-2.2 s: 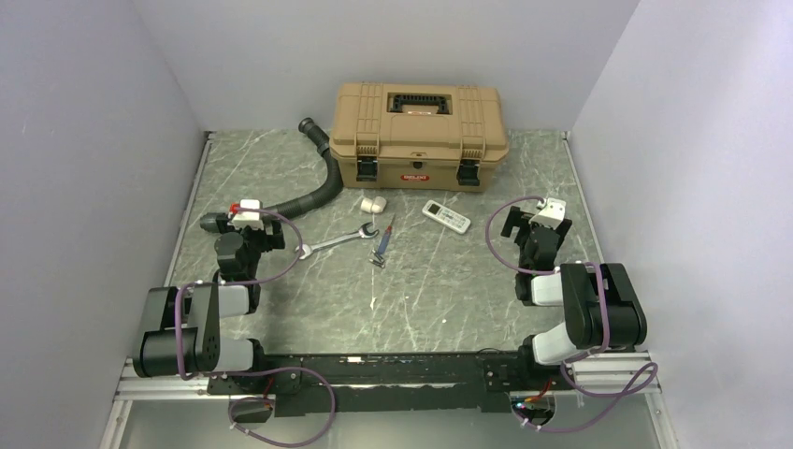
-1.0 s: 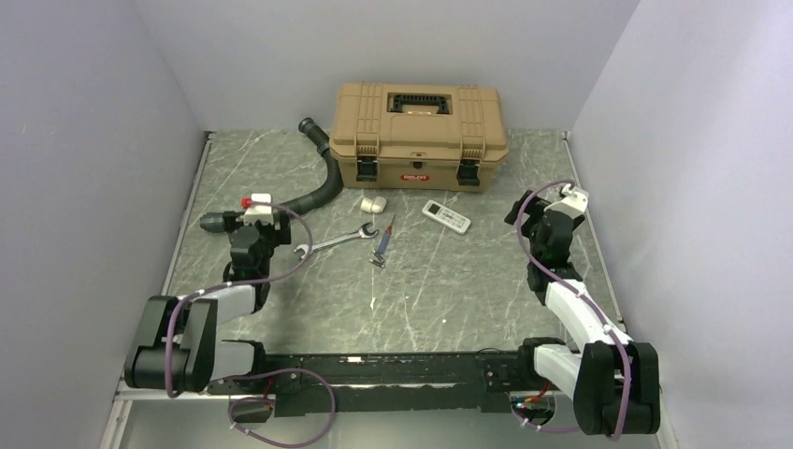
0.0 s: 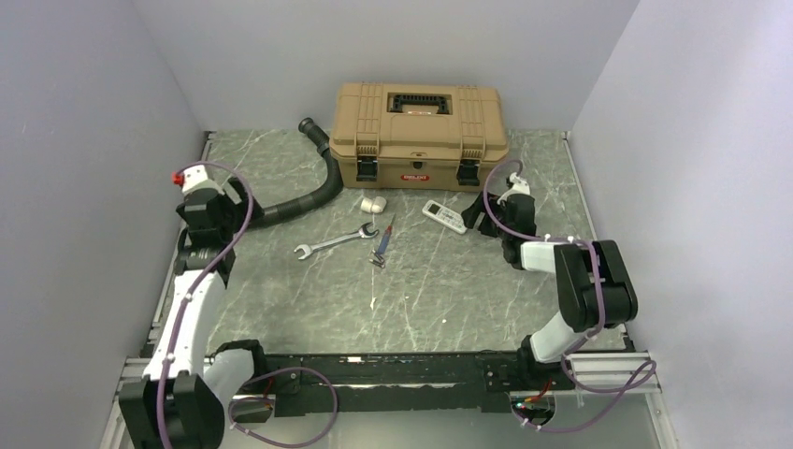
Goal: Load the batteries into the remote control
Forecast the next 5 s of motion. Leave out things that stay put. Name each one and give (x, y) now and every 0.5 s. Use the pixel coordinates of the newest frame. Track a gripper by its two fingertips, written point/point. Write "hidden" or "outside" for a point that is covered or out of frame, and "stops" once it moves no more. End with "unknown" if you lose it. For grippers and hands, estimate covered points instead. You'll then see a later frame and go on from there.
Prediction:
robot's right gripper: (463, 213)/(484, 219) (454, 207)/(474, 213) (435, 210)/(456, 214) (430, 221)/(455, 225) (424, 225)/(450, 229) (421, 229)/(445, 234) (417, 234)/(444, 238) (431, 228)/(461, 230) (470, 187)/(480, 189) (472, 183)/(481, 185) (478, 177)/(487, 179)

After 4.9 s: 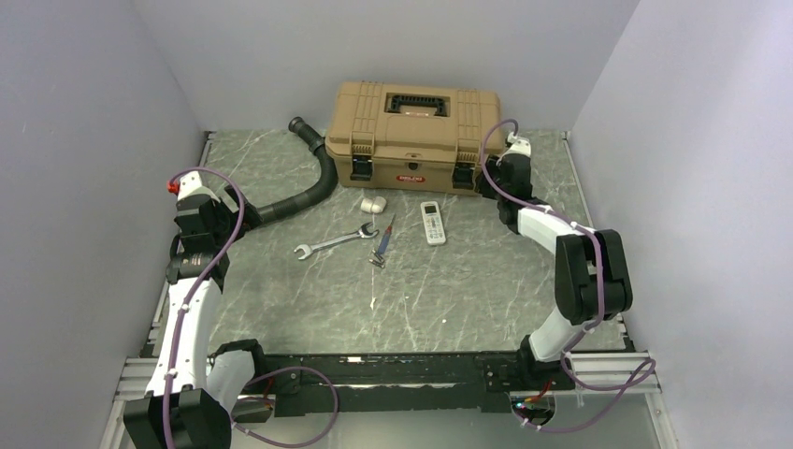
white remote control: (432, 222) (432, 222) (432, 222) (432, 222) (432, 222) hidden hidden (405, 216) (381, 219) (363, 218) (357, 220)
robot's left gripper: (219, 229)/(253, 210) (219, 229)/(253, 210) (219, 229)/(253, 210) (219, 227)/(252, 208) (218, 227)/(252, 208) (216, 228)/(250, 208) (217, 230)/(250, 211) (219, 220)/(254, 203) (297, 222)/(324, 216) (322, 216)/(345, 207) (334, 216)/(351, 208)
robot's right gripper: (478, 178)/(487, 180) (482, 172)/(492, 174) (459, 189)/(487, 193) (422, 232)/(450, 231) (421, 235)/(448, 233) (420, 236)/(444, 233) (424, 236)/(442, 235) (414, 239)/(430, 233) (390, 243)/(404, 232) (367, 244)/(381, 232) (358, 248)/(371, 236)

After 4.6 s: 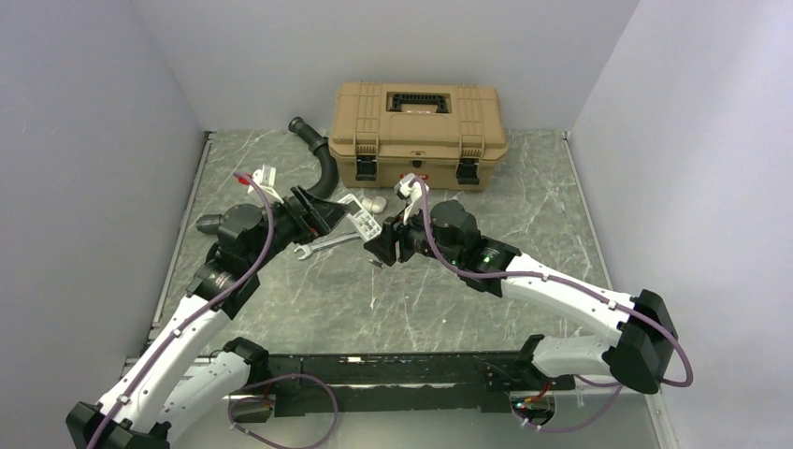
white remote control: (359, 218) (356, 220) (352, 222) (358, 227) (363, 228) (368, 228) (374, 216) (381, 204) (387, 192) (382, 198) (372, 205)
robot's left gripper: (325, 214)/(348, 206) (337, 215)/(351, 210) (343, 209)/(348, 207) (349, 203)/(354, 204) (358, 202)/(362, 205) (366, 201)/(368, 205) (365, 200)/(368, 204) (354, 189)/(371, 201) (344, 184)/(370, 177) (344, 191)/(372, 178) (346, 195)/(373, 182)
robot's right gripper: (365, 244)/(378, 232) (357, 250)/(369, 237) (355, 248)/(368, 235) (365, 235)/(388, 213) (378, 253)/(382, 228) (374, 254)/(374, 235) (370, 250)/(369, 245) (377, 230)/(379, 226) (393, 215)/(400, 212) (387, 223)/(394, 218) (378, 225)/(385, 221)

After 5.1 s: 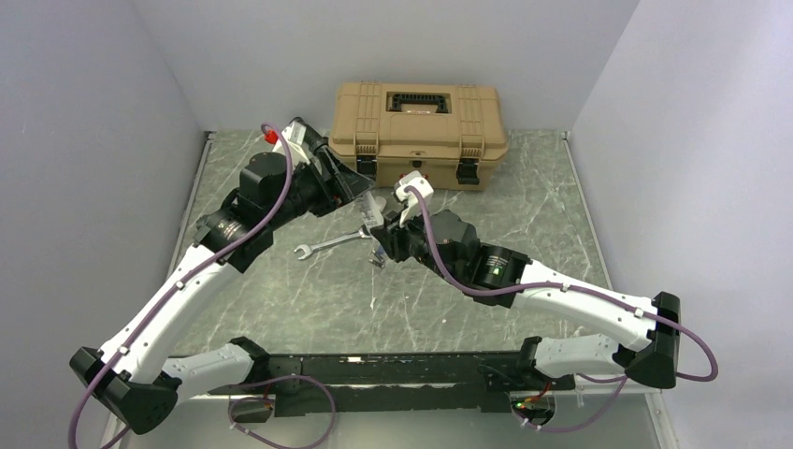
robot's left gripper: (349, 193)/(372, 182) (354, 190)/(369, 183) (354, 200)/(368, 197) (365, 190)/(374, 196) (372, 190)/(379, 200) (373, 189)/(379, 199) (373, 188)/(378, 198) (350, 175)/(374, 178) (340, 189)/(365, 183) (352, 186)/(363, 183) (353, 190)/(366, 187)
robot's right gripper: (373, 227)/(380, 223) (371, 229)/(377, 225) (359, 230)/(392, 207) (382, 240)/(392, 214) (378, 250)/(380, 224) (376, 247)/(375, 230) (375, 246)/(374, 234) (372, 223)/(381, 212) (360, 232)/(375, 219) (361, 225)/(377, 213) (359, 222)/(375, 210)

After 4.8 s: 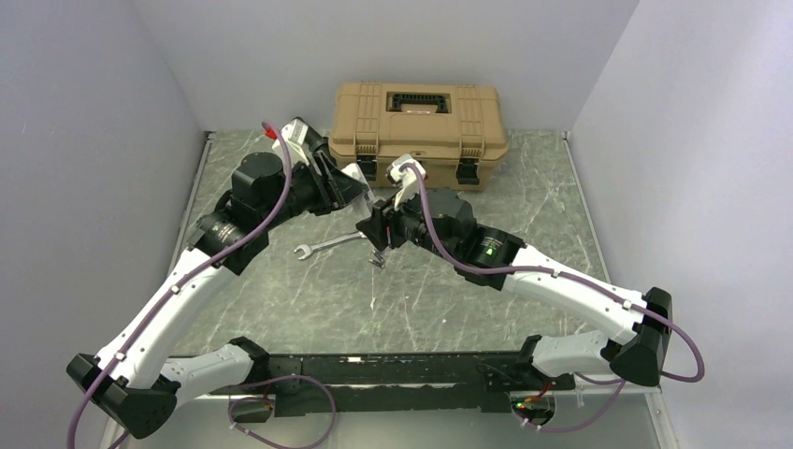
white remote control: (361, 197) (359, 198) (356, 206) (348, 212) (348, 218) (350, 229) (355, 241) (368, 253) (377, 258) stops
robot's left gripper: (353, 189)/(366, 186) (358, 189)/(365, 188) (357, 194)/(363, 194) (340, 200)/(345, 200) (349, 208)/(352, 209) (351, 215)/(353, 218) (351, 228)/(353, 232) (359, 236)/(362, 237) (380, 248)/(382, 248) stops
robot's right gripper: (360, 223)/(375, 211) (358, 223)/(374, 211) (357, 226)/(380, 208) (414, 212)/(417, 209) (419, 216)/(425, 211) (411, 233)/(415, 228) (398, 260)/(403, 243) (394, 268)/(399, 241) (399, 282)/(398, 264) (395, 286)/(393, 270) (393, 286)/(391, 271)

